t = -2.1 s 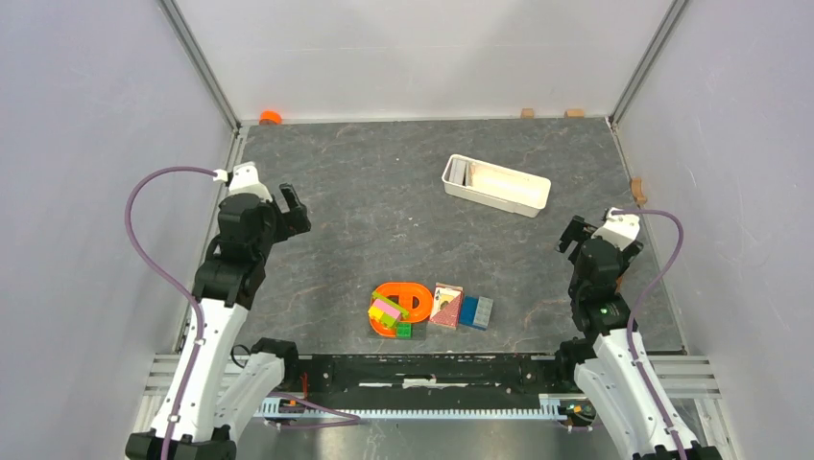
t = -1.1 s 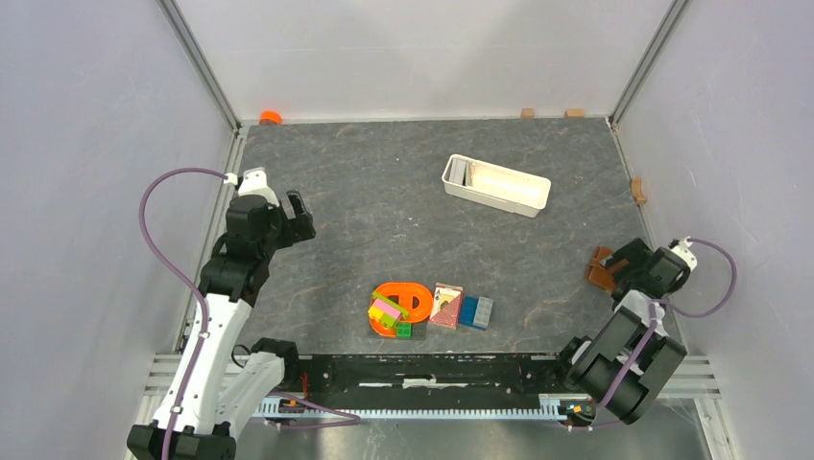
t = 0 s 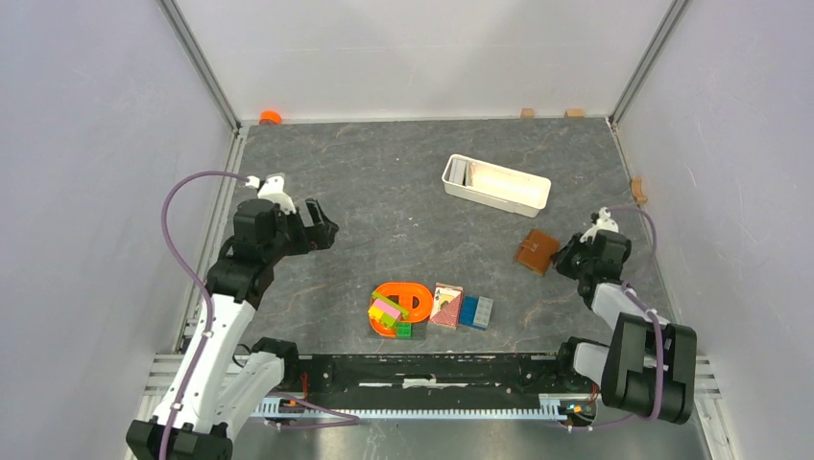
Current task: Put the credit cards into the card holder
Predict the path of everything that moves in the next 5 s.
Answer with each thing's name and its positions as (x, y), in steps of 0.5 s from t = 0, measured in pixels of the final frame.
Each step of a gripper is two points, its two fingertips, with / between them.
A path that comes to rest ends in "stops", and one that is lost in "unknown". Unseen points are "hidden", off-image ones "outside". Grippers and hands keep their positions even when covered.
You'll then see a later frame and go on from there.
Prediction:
brown leather card holder: (537, 250) (485, 264) (465, 262) (467, 260) (470, 252) (467, 243) (462, 249) hidden (468, 239) (460, 239) (449, 242)
robot's left gripper: (304, 231)/(336, 226) (399, 250)/(424, 248) (438, 258)/(459, 254) (450, 270)/(466, 267) (465, 267)/(465, 267) (460, 244)/(460, 244) (450, 263)/(450, 263) (453, 264)/(453, 264) (444, 257)/(466, 272) (423, 249)/(445, 260) (435, 248)/(446, 264)
robot's right gripper: (551, 256)/(551, 256) (500, 266)/(500, 266) (482, 261)/(482, 261) (483, 259)/(483, 259) (486, 256)/(486, 256) (481, 231)/(504, 234) (455, 236)/(475, 238) (461, 242)/(461, 242) (479, 241)/(479, 241) (469, 224)/(469, 224) (466, 231)/(466, 231)

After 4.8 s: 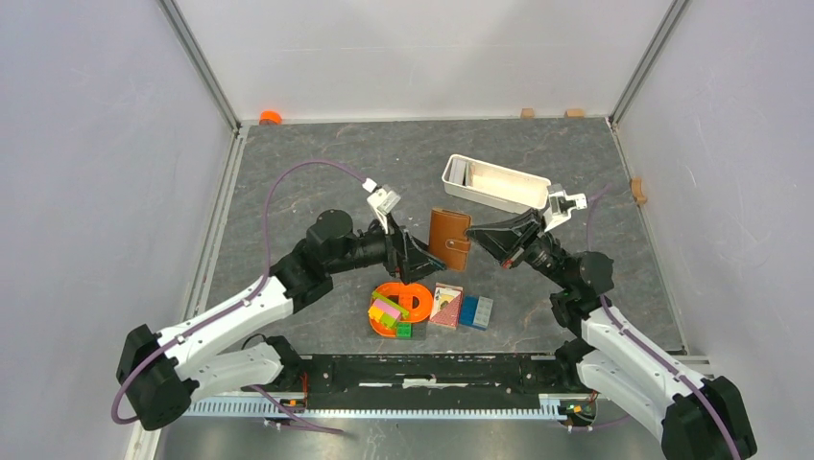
brown leather card holder: (449, 239) (449, 249) (438, 252) (428, 275) (425, 283) (422, 296) (418, 276) (413, 257) (420, 250) (426, 243) (441, 251)
robot's left gripper: (430, 248)/(446, 264) (447, 251)/(451, 260) (438, 262)/(439, 263) (426, 286)/(426, 286) (424, 293)/(425, 293) (420, 303)/(420, 303) (417, 283)/(418, 283) (412, 266)/(412, 267) (410, 266)/(412, 266) (417, 254)/(419, 255) (412, 252)/(434, 251)
robot's right gripper: (466, 228)/(466, 228) (466, 236)/(466, 236) (460, 225)/(471, 206) (441, 270)/(444, 253) (436, 293)/(436, 280) (425, 301)/(425, 297) (424, 338)/(424, 338) (419, 287)/(436, 261) (423, 260)/(446, 247) (446, 243)/(446, 243) (458, 253)/(458, 253)

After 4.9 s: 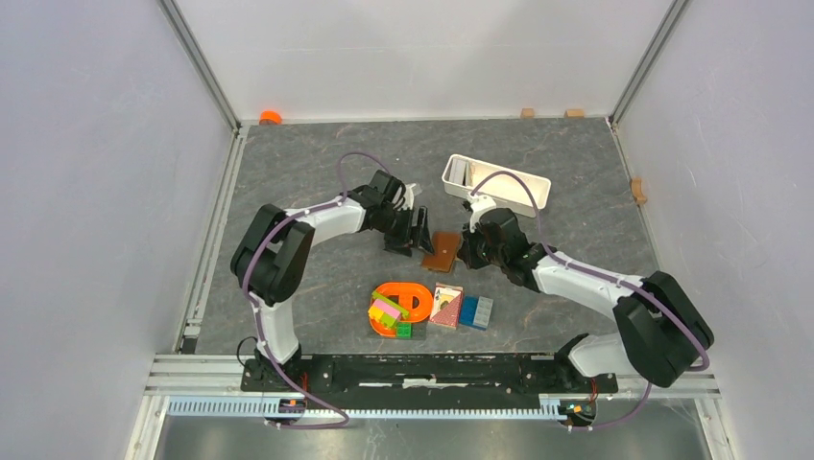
robot's left gripper: (413, 254)/(434, 253) (413, 249)/(438, 251) (417, 246)/(442, 252) (410, 242)/(437, 252) (409, 241)/(436, 251) (410, 238)/(436, 249) (409, 237)/(436, 250) (412, 234)/(429, 244) (420, 236)/(429, 242) (432, 242)/(432, 242) (439, 249)/(439, 249)

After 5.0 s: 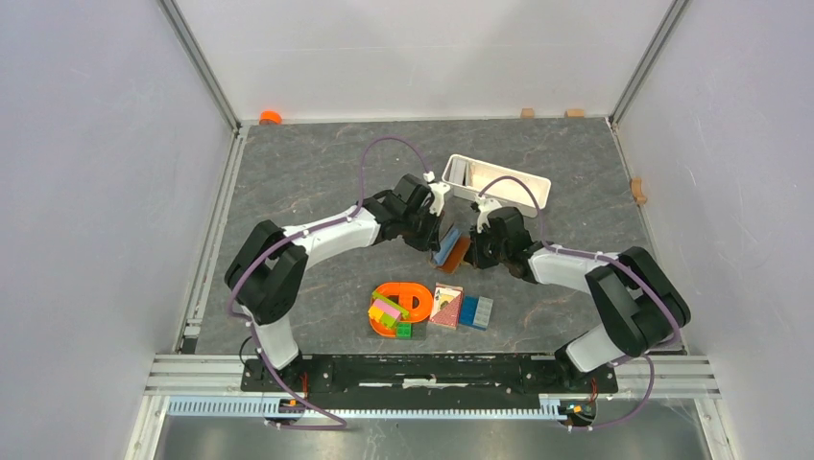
robot's left gripper: (439, 250)/(439, 250) (435, 246)/(435, 246) (426, 244)/(426, 244) (425, 244)/(425, 244) (423, 244)/(423, 244) (403, 246)/(418, 247) (400, 235)/(426, 239) (403, 240)/(423, 242) (407, 252)/(419, 252) (414, 238)/(431, 238) (436, 252)/(450, 251)
robot's right gripper: (467, 256)/(467, 256) (467, 253)/(469, 253) (461, 232)/(474, 229) (433, 234)/(438, 232) (438, 237)/(443, 236) (444, 248)/(454, 246) (437, 245)/(450, 242) (435, 245)/(450, 241) (452, 249)/(468, 245) (458, 200)/(481, 195) (460, 175)/(479, 173)

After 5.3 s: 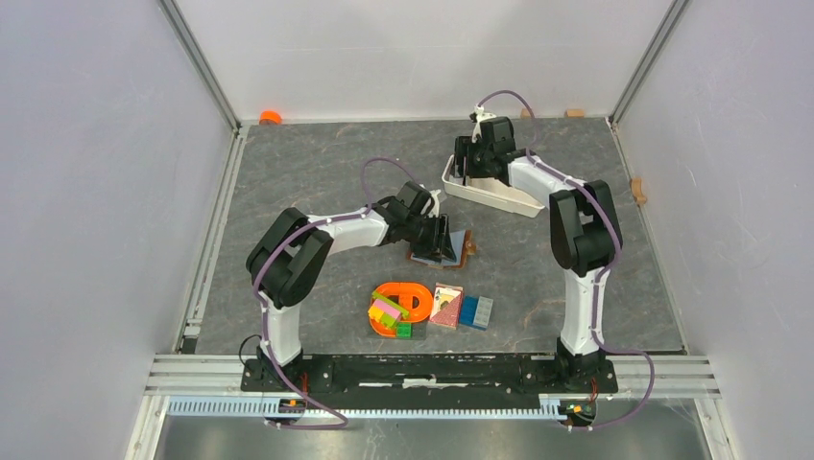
white rectangular tray: (496, 184) (496, 184) (495, 184) (490, 185) (488, 186) (488, 186) (487, 186) (482, 185) (477, 184) (476, 184) (493, 188)
stack of grey credit cards: (459, 172) (459, 172) (457, 170) (453, 171) (451, 172) (451, 172) (449, 171) (445, 170) (440, 171) (440, 171) (455, 178)
robot's right gripper: (453, 171)/(473, 170) (451, 173)/(469, 174) (452, 172)/(468, 173) (453, 173)/(461, 174) (453, 169)/(458, 170) (453, 169)/(473, 171) (442, 177)/(462, 179) (439, 172)/(455, 175) (442, 172)/(449, 173) (467, 180)/(482, 181) (512, 198)/(529, 199)

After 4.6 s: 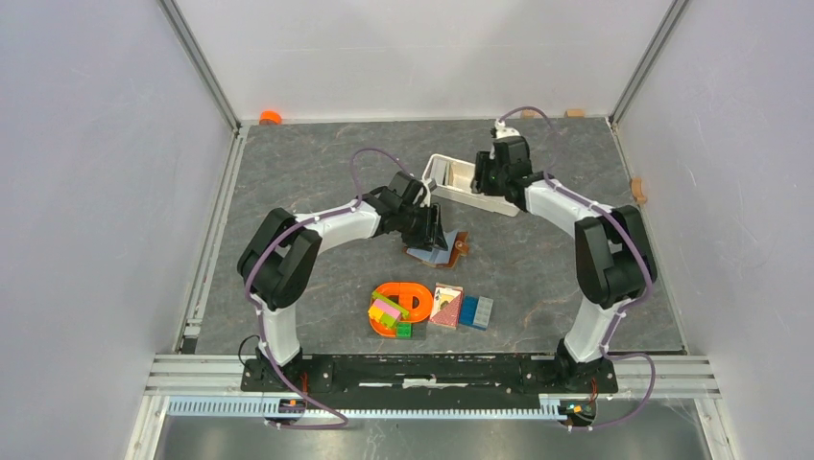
white rectangular tray: (476, 184) (495, 189) (515, 194) stops
stack of grey credit cards: (440, 172) (457, 179) (475, 186) (481, 188) stops
robot's right gripper: (475, 184)/(491, 185) (518, 199)/(535, 200) (547, 188)/(570, 189) (486, 189)/(509, 184) (489, 194)/(507, 191) (493, 195)/(506, 192) (492, 195)/(504, 192) (490, 186)/(497, 183) stops

